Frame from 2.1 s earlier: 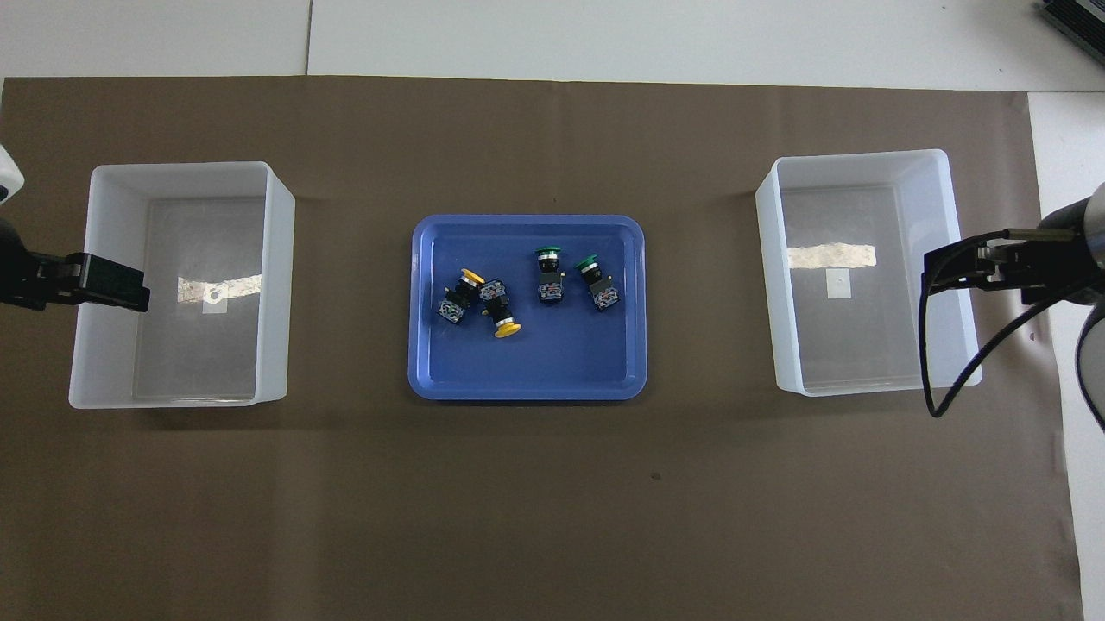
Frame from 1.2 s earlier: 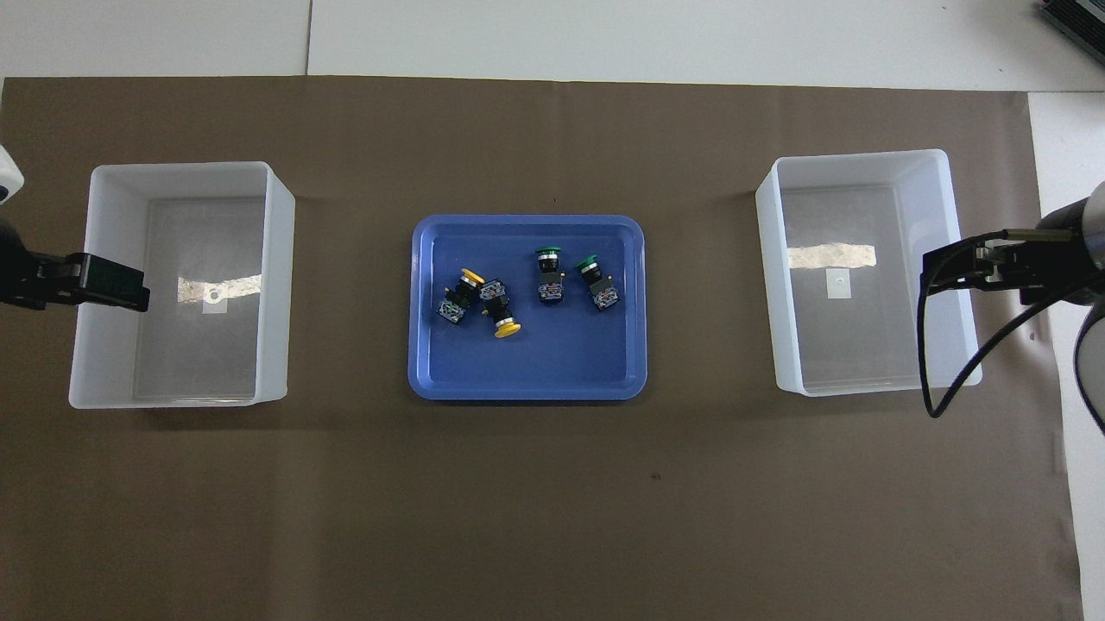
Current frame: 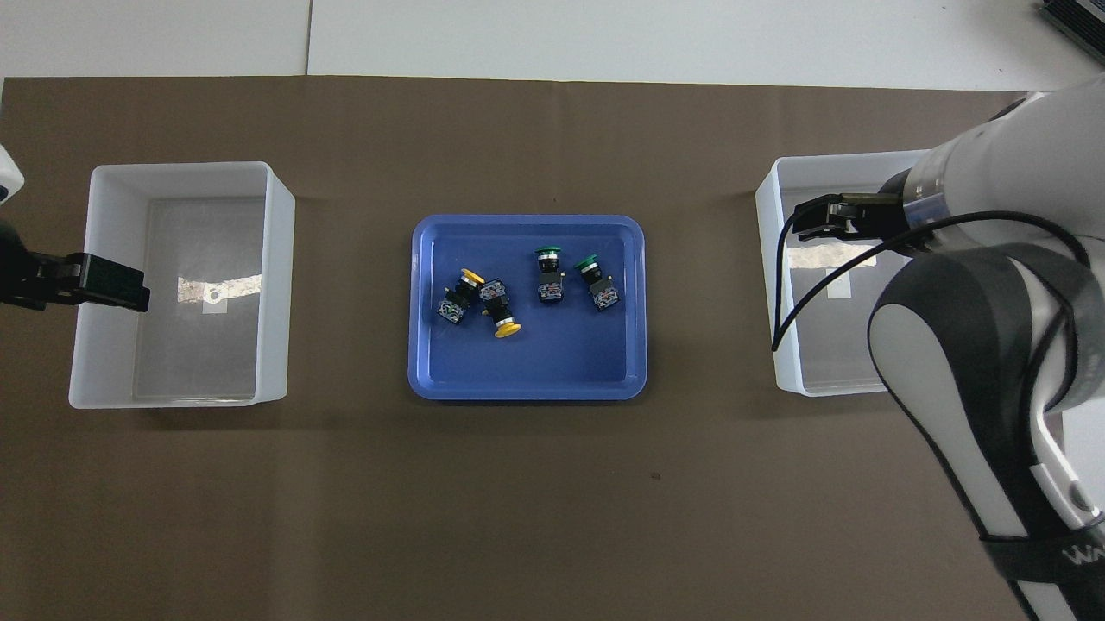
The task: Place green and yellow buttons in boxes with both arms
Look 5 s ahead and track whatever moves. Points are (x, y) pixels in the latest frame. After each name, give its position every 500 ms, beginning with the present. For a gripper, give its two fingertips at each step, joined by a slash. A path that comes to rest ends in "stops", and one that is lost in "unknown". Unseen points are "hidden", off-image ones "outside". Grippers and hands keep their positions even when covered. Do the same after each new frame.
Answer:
green push button: (597, 283) (597, 283) hidden (597, 283) (597, 282) (597, 279) (608, 259) (759, 208) (817, 205) (837, 201) (855, 197)
robot's left gripper: (139, 296)/(41, 295) (139, 296)/(41, 295) (139, 296)/(41, 295) (139, 296)/(41, 295) (139, 296)/(41, 295) (139, 296)/(41, 295) (139, 296)/(41, 295) (174, 258)/(80, 272) (359, 235)/(289, 258) (430, 251)/(366, 250) (476, 289)/(416, 274)
robot's right gripper: (827, 227)/(751, 220) (724, 225)/(656, 226) (651, 245)/(589, 254) (625, 273)/(567, 286) (619, 273)/(583, 281) (617, 275)/(584, 282) (624, 258)/(599, 263) (776, 208)/(748, 207) (835, 205)/(807, 204) (870, 203)/(844, 200) (872, 199)/(847, 194)

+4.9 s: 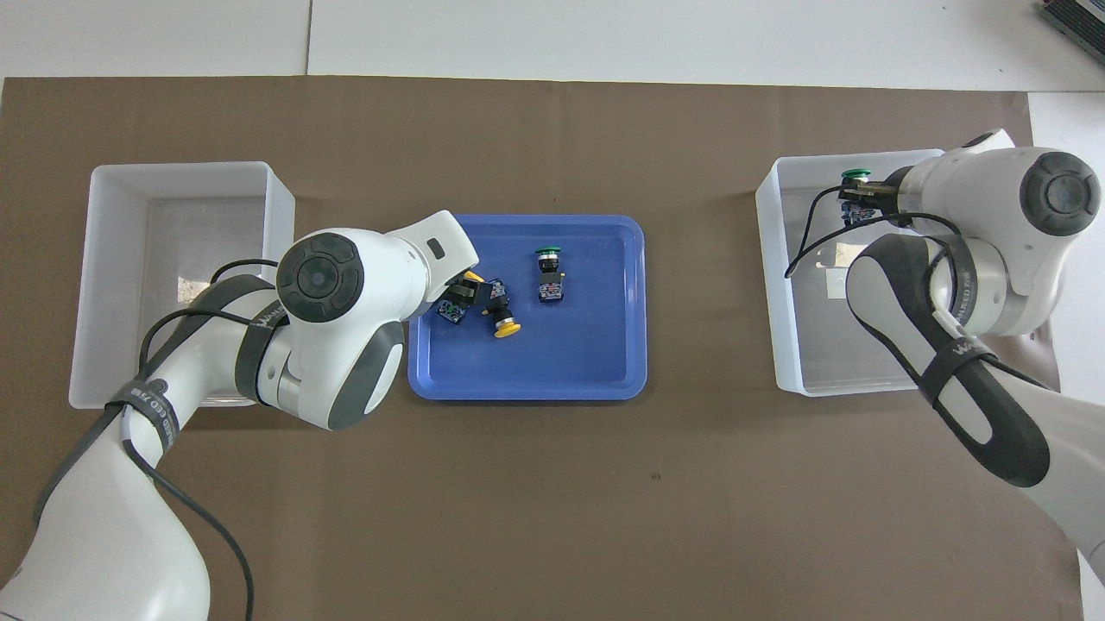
green push button: (856, 197) (850, 199) (843, 203) (836, 209) (836, 209) (836, 209) (836, 209) hidden hidden (836, 209) (836, 209)
yellow push button: (461, 295) (461, 295) (461, 295) hidden hidden (328, 231) (240, 250) (168, 291) (193, 302) (209, 309) (209, 309)
robot's left gripper: (473, 283)/(413, 269) (475, 305)/(419, 281) (484, 318)/(432, 289) (475, 307)/(451, 295) (452, 278)/(426, 271) (304, 233)/(271, 236) (147, 240)/(117, 250) (185, 301)/(157, 309) (214, 301)/(170, 312) (192, 257)/(125, 273) (215, 223)/(142, 244)
robot's right gripper: (872, 199)/(847, 194) (864, 201)/(840, 197) (874, 195)/(838, 188) (904, 191)/(840, 180) (917, 229)/(841, 222) (954, 247)/(869, 243) (906, 240)/(824, 243) (772, 219)/(699, 226) (655, 235)/(590, 241) (597, 249)/(545, 254) (589, 246)/(539, 250)

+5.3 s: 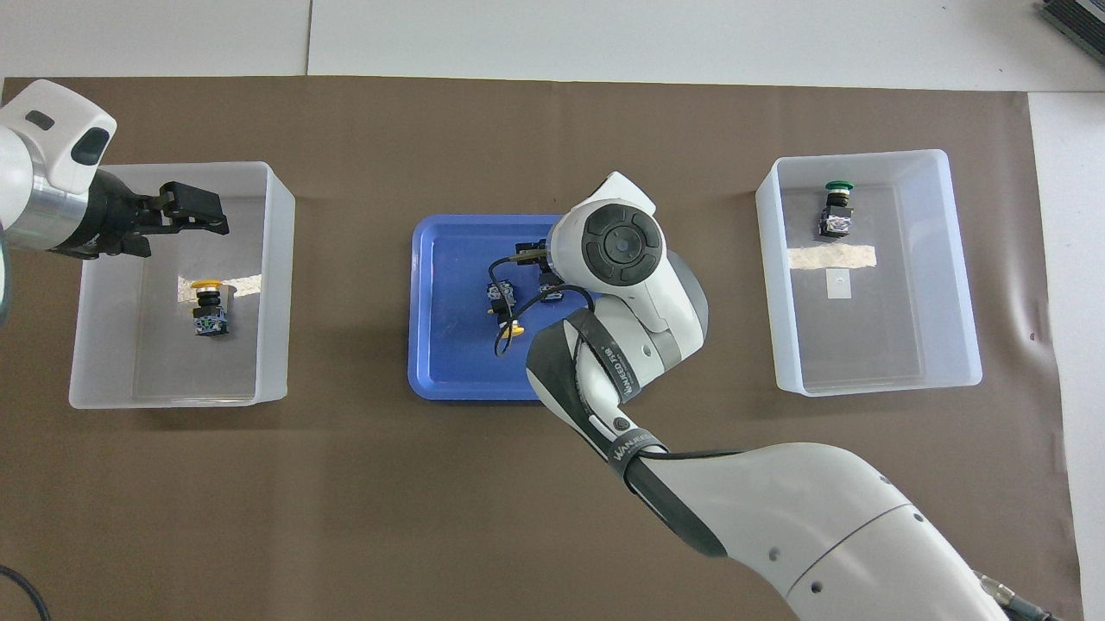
green push button: (549, 274) hidden hidden (812, 214) (866, 199) (867, 212) (868, 215) (861, 218) stops
yellow push button: (504, 309) (504, 309) (504, 309) (504, 309) hidden hidden hidden (351, 231) (255, 242) (179, 256) (202, 297)
robot's left gripper: (245, 217)/(171, 241) (309, 224)/(237, 254) (390, 223)/(324, 255) (488, 259)/(429, 288) (539, 290)/(484, 315) (535, 296)/(484, 318) (518, 292)/(493, 303) (376, 224)/(347, 238) (194, 229)/(164, 239) (225, 302)/(197, 309) (228, 313)/(200, 319)
robot's right gripper: (582, 254)/(533, 258) (563, 266)/(537, 265) (688, 221)/(659, 216) (825, 216)/(796, 211) (883, 199)/(856, 193) (881, 214)/(856, 208) (889, 218)/(863, 213) (886, 209)/(853, 204) (895, 198)/(841, 190) (907, 237)/(833, 232) (972, 250)/(884, 245)

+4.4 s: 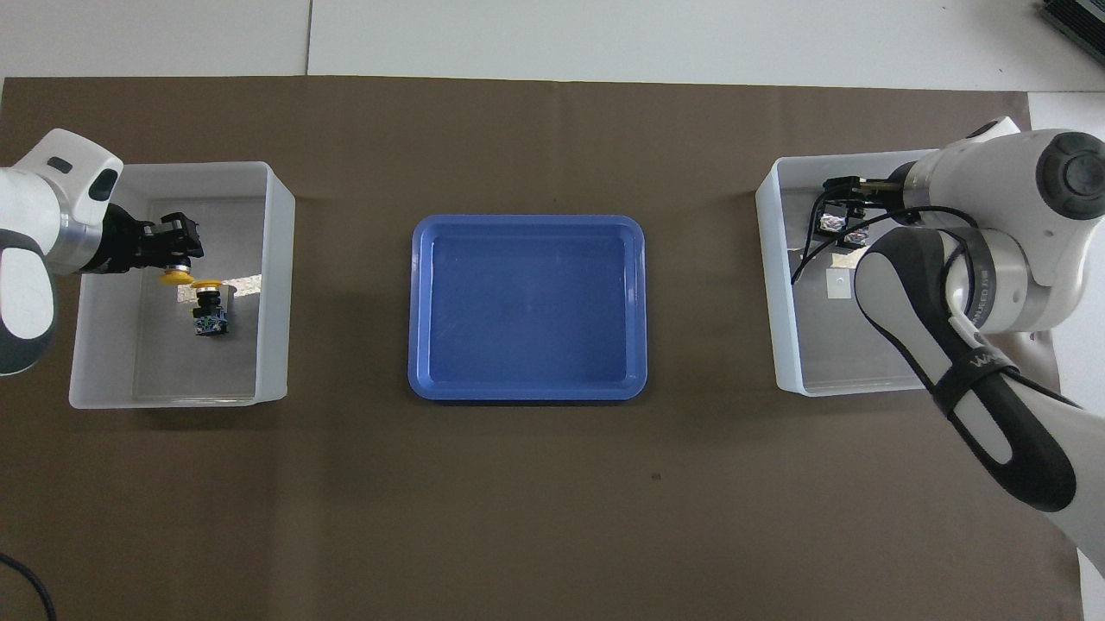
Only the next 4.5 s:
yellow push button: (176, 252) (199, 292) (228, 311) (251, 303) stops
robot's left gripper: (222, 297)/(195, 305) (230, 313)/(202, 320) (231, 306)/(191, 315) (204, 258)/(134, 270) (176, 257)/(94, 256) (137, 278)/(42, 274) (121, 280)/(24, 278) (120, 294)/(23, 294) stops
robot's right gripper: (903, 232)/(831, 227) (964, 251)/(878, 246) (1005, 267)/(912, 263) (1012, 270)/(919, 266) (1007, 274)/(915, 270) stops

